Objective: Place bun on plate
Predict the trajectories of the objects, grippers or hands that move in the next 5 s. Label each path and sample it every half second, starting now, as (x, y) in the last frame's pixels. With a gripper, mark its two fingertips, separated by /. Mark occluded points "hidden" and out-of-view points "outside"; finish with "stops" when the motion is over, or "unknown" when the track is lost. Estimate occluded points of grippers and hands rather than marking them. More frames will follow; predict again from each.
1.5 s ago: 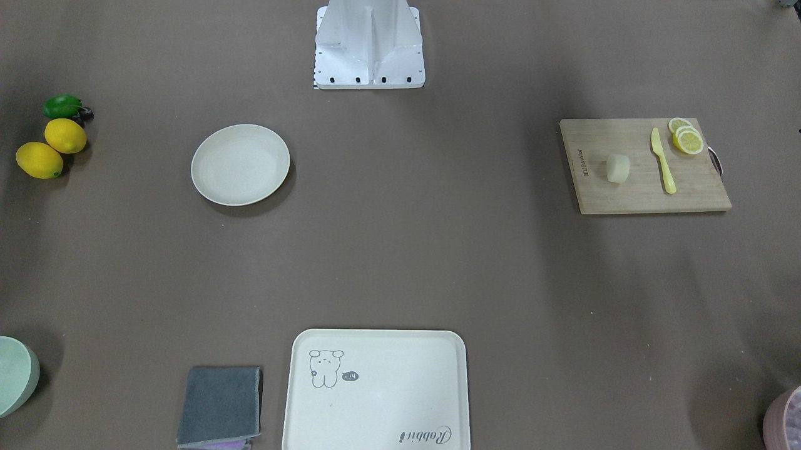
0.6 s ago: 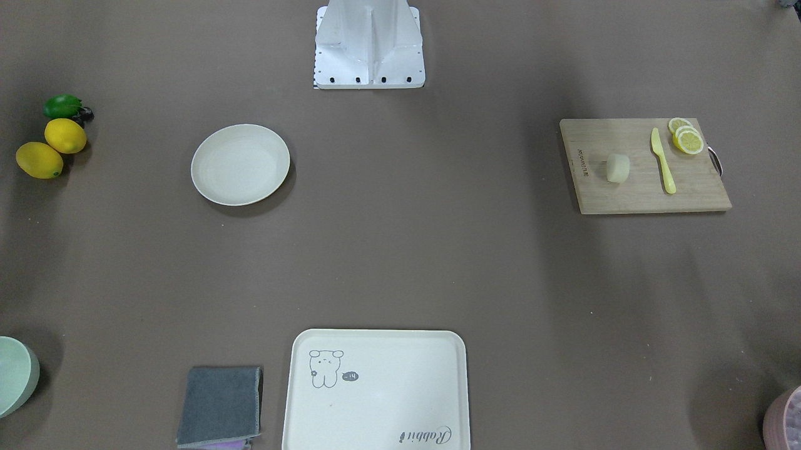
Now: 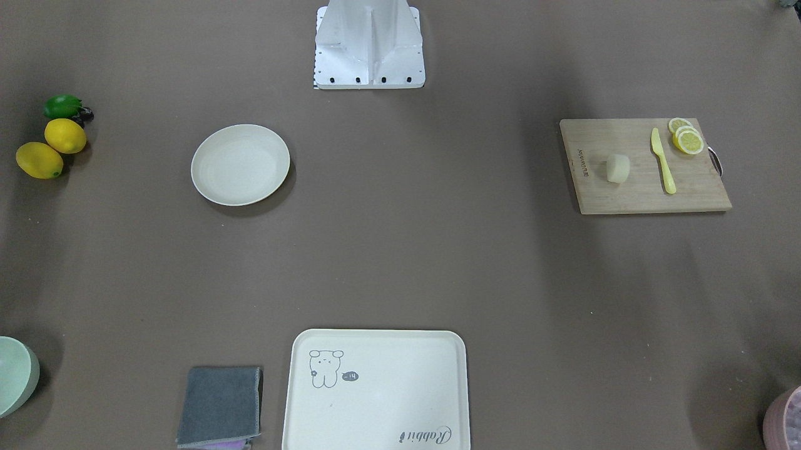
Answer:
white round plate: (240, 164) (240, 164) (240, 164) (240, 164) (240, 164) (240, 164) (240, 164) (250, 164) (274, 165) (300, 167) (335, 181)
robot's left gripper: outside outside outside outside outside outside/(798, 151) outside/(800, 153) outside/(800, 153) outside/(791, 154) (752, 168)/(716, 174) (673, 170)/(639, 174)
robot's right gripper: outside outside outside (3, 177)/outside (156, 189)/(113, 198) (203, 179)/(176, 185) (215, 172)/(192, 178) (201, 172)/(195, 174) (218, 172)/(216, 173) (283, 179)/(281, 180) (312, 194)/(310, 195)

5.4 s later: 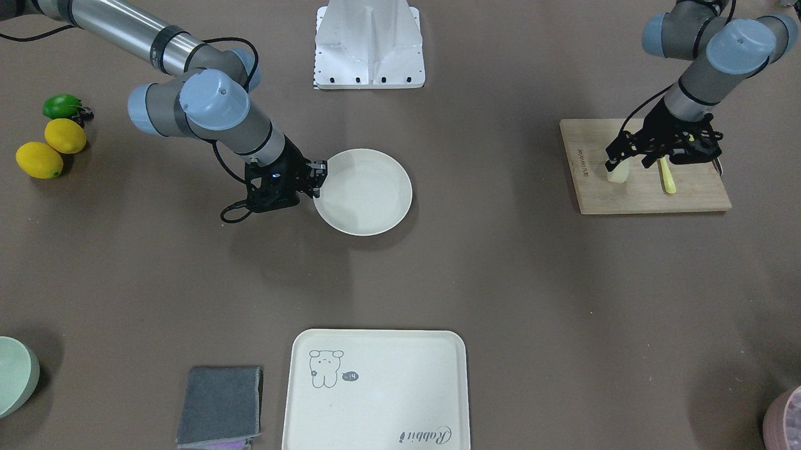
pale steamed bun: (617, 167) (617, 167) (597, 174) (574, 181) (551, 188) (498, 191) (441, 193) (383, 196) (372, 197) stops
robot's left gripper: (644, 167)/(610, 170) (631, 168)/(599, 169) (623, 170)/(602, 171) (610, 173)/(597, 173) (564, 187)/(550, 187) (457, 188)/(443, 189) (389, 191)/(373, 194) (381, 192)/(362, 195) (388, 191)/(357, 196) (506, 215)/(463, 219) (753, 239)/(700, 230)
robot's right gripper: (319, 196)/(317, 197) (323, 198)/(321, 199) (328, 196)/(322, 198) (339, 192)/(301, 199) (296, 200)/(256, 206) (196, 216)/(154, 226) (121, 214)/(79, 226) (111, 210)/(68, 223) (110, 210)/(68, 223) (78, 210)/(35, 225) (46, 211)/(2, 226)

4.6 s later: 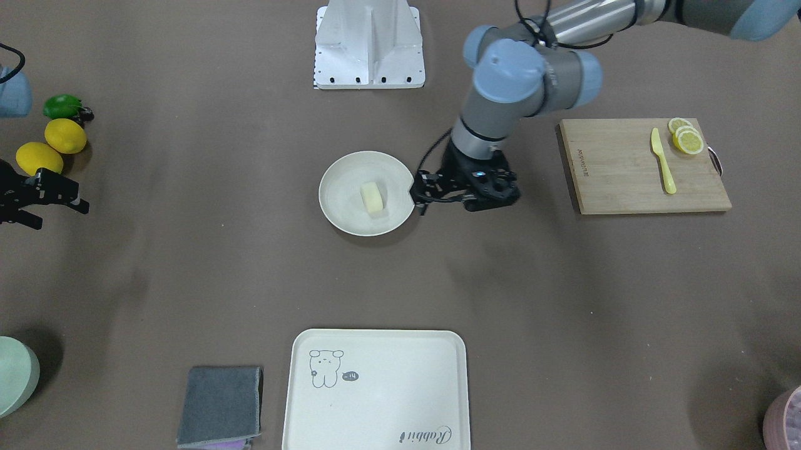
robot's left gripper: (527, 219)/(484, 222) (772, 237)/(719, 228) outside/(791, 210) outside outside outside outside/(799, 208) outside/(799, 193) outside/(798, 189) outside outside
robot's right gripper: (75, 210)/(32, 226) (41, 211)/outside outside outside outside outside outside outside outside outside outside

